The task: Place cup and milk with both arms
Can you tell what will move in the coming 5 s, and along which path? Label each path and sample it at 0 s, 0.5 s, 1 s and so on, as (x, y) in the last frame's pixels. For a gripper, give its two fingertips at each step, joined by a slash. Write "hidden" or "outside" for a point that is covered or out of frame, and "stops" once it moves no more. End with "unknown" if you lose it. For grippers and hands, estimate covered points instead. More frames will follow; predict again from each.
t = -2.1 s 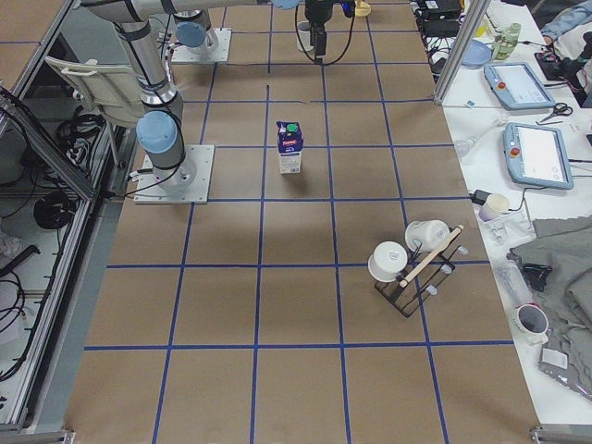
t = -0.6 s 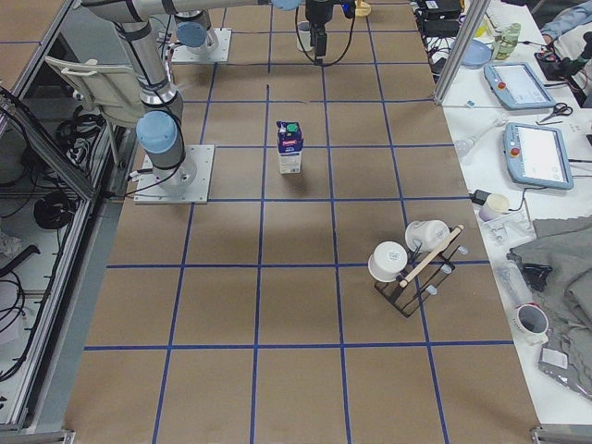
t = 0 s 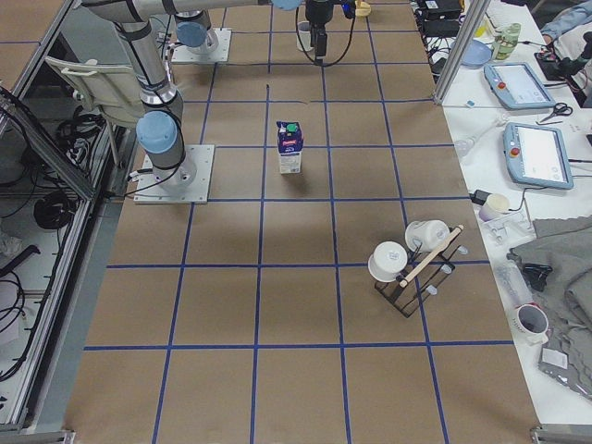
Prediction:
white cup: (304, 36) (304, 36) (304, 36) (304, 36) (304, 36) (304, 36) (306, 36) (307, 36) (315, 35) (321, 43) (312, 64)
robot's left gripper: outside outside outside outside (295, 0)/(304, 9) (294, 15)/(303, 23) (295, 23)/(304, 31) (298, 29)/(302, 33) (307, 28)/(308, 28) (314, 39)/(315, 39) (300, 61)/(301, 62)

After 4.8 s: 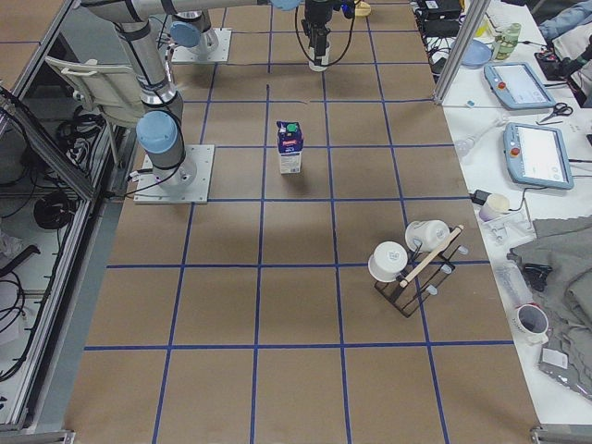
white cup: (319, 56) (301, 77) (297, 82) (294, 86) (292, 89) (292, 89) (292, 89) (292, 89) hidden hidden (292, 89)
robot's left gripper: (307, 53)/(308, 53) (290, 71)/(290, 72) (284, 79)/(285, 79) (285, 82)/(286, 82) (283, 75)/(294, 81) (294, 58)/(310, 67) (304, 34)/(317, 45) outside/(320, 10) outside outside outside
robot's right gripper: (313, 48)/(317, 65) (314, 48)/(318, 65) (314, 48)/(318, 65) (315, 49)/(319, 65) (315, 48)/(319, 65) (318, 55)/(322, 72) (318, 88)/(322, 107) (301, 111)/(306, 130) (288, 121)/(292, 140) (286, 131)/(289, 140) (294, 124)/(296, 132)

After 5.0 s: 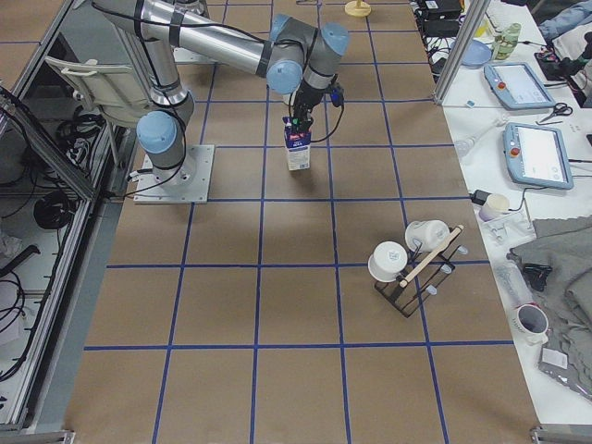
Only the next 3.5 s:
blue and white milk carton: (297, 143) (300, 116) (292, 96) stops
robot's right gripper: (293, 126)/(295, 134) (297, 98)/(298, 105) (286, 75)/(286, 81) (288, 73)/(288, 79) (288, 77)/(288, 83) (292, 69)/(293, 84) (301, 44)/(303, 59) (312, 31)/(313, 46)

